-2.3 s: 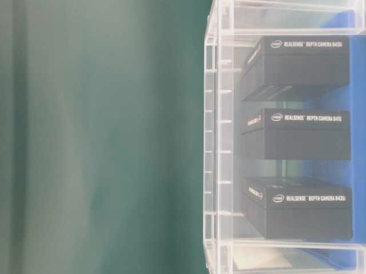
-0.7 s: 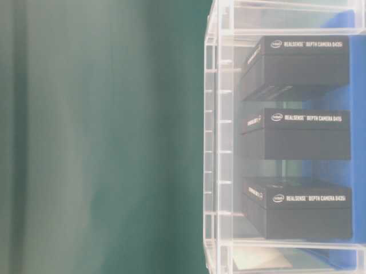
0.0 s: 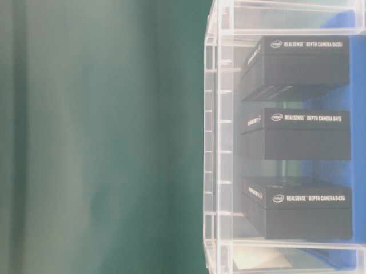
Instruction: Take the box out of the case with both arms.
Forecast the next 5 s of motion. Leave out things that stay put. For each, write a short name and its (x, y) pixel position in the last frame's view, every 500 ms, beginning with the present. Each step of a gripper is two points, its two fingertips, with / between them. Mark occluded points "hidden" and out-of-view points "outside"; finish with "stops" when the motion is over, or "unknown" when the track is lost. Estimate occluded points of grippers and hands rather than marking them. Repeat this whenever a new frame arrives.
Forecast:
left gripper: outside outside outside outside outside outside outside outside (116, 273)/(117, 273) (124, 234)/(126, 273) (133, 197)/(135, 246)
right gripper: outside outside outside outside outside outside outside outside (152, 6)/(158, 0) (154, 66)/(161, 18) (157, 89)/(164, 41)

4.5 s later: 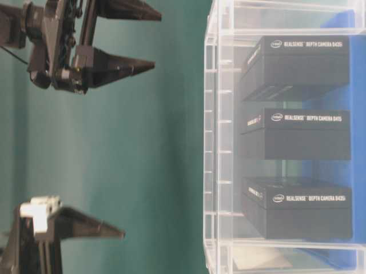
left gripper: (124, 235)/(126, 273) (133, 198)/(135, 247) (138, 175)/(141, 227) (140, 170)/(143, 222) (140, 171)/(143, 223) (140, 171)/(143, 223) (140, 171)/(143, 223) (166, 175)/(169, 226) (203, 178)/(204, 229) (233, 179)/(236, 229) (250, 178)/(253, 227)
right gripper: (154, 65)/(161, 17) (157, 88)/(164, 40) (158, 98)/(165, 50) (158, 98)/(165, 50) (158, 98)/(165, 50) (158, 98)/(165, 50) (158, 98)/(165, 50) (181, 98)/(185, 49) (208, 98)/(212, 50) (233, 98)/(236, 51) (248, 99)/(251, 52)

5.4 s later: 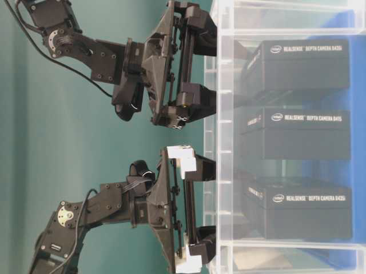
black RealSense D435i box: (296, 70) (296, 71) (297, 74) (295, 68) (290, 68) (258, 65) (184, 68) (124, 70) (120, 68) (115, 67) (111, 66)
black RealSense D435i box: (297, 208) (298, 207) (299, 208) (299, 208) (294, 209) (260, 214) (172, 211) (100, 208) (93, 207) (85, 207) (80, 206)
left gripper: (262, 178)/(266, 226) (268, 176)/(272, 224) (270, 182)/(273, 224) (271, 182)/(273, 223) (266, 183)/(267, 225) (231, 186)/(228, 230) (146, 183)/(146, 227) (77, 180)/(79, 225) (70, 180)/(72, 225) (63, 179)/(65, 225) (58, 179)/(59, 225)
right gripper: (256, 101)/(262, 55) (258, 103)/(264, 56) (265, 104)/(269, 58) (268, 96)/(269, 53) (263, 95)/(264, 52) (230, 91)/(233, 48) (161, 93)/(166, 50) (104, 95)/(111, 52) (100, 94)/(105, 51) (95, 93)/(100, 49) (91, 92)/(96, 49)

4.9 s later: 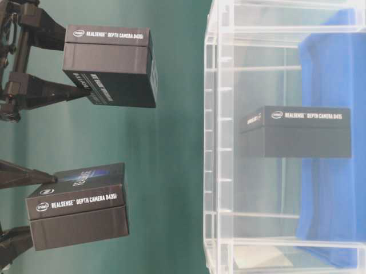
black RealSense D435i box: (111, 66) (111, 66) (111, 66) (111, 61) (101, 48) (80, 38) (69, 30) (65, 27) (63, 27) (63, 28) (66, 29)
black RealSense D435i box: (79, 206) (80, 206) (80, 207) (81, 208) (65, 208) (54, 223) (52, 232) (53, 235) (53, 236) (55, 237) (62, 240)
left gripper: (58, 179)/(59, 225) (58, 179)/(59, 225) (58, 180)/(59, 225) (58, 180)/(59, 226) (40, 174)/(41, 231) (8, 187)/(8, 265) outside outside outside outside outside
right gripper: (91, 92)/(96, 49) (91, 92)/(96, 49) (91, 92)/(96, 49) (90, 89)/(95, 45) (80, 83)/(83, 28) (47, 68)/(50, 5) outside outside outside outside outside

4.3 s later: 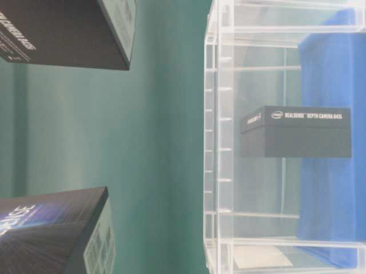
black RealSense D435i box: (62, 27) (65, 29) (68, 30) (147, 33) (271, 36) (328, 40) (342, 45) (349, 48) (354, 50) (360, 52) (360, 53)
black RealSense D435i box: (53, 236) (59, 239) (66, 242) (146, 245) (270, 250) (325, 246) (339, 237) (347, 224) (353, 210) (360, 197) (361, 195)
left gripper: outside outside outside outside (300, 263)/(300, 273) (323, 250)/(323, 273) (359, 228)/(359, 273) (308, 226)/(307, 273) (237, 230)/(236, 273) (166, 233)/(164, 273) (100, 223)/(99, 273)
right gripper: outside outside outside outside (304, 37)/(309, 0) (325, 41)/(328, 0) (360, 47)/(360, 0) (312, 46)/(314, 0) (247, 44)/(250, 0) (181, 41)/(187, 0) (118, 38)/(124, 0)

